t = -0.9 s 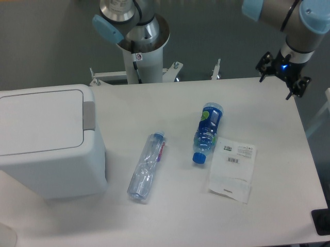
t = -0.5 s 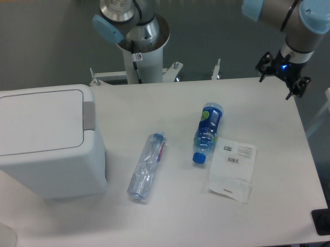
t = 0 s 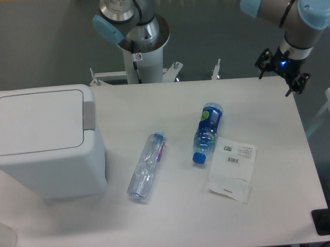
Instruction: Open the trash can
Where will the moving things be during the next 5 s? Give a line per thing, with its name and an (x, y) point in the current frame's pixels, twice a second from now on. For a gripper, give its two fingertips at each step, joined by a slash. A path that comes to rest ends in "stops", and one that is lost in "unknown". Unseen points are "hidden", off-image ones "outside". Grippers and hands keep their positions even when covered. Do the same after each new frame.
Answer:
gripper: (287, 95)/(263, 79) (280, 86)/(255, 72) (270, 93)/(242, 82) (267, 121)/(233, 114) (241, 144)/(205, 138) (219, 133)/(182, 128) (191, 128)/(156, 125) (175, 110)/(139, 106) (164, 111)/(128, 106) (146, 114)/(108, 109) (137, 123)/(99, 118)

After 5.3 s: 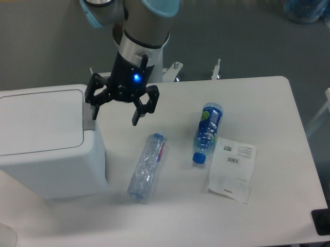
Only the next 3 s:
white trash can lid: (40, 122) (40, 122) (40, 122) (15, 110) (5, 122) (4, 127) (4, 127)
gripper: (133, 123)/(96, 118) (130, 124)/(94, 118) (130, 123)/(94, 118) (131, 124)/(95, 119) (131, 124)/(95, 119) (150, 122)/(112, 117) (231, 111)/(195, 110)

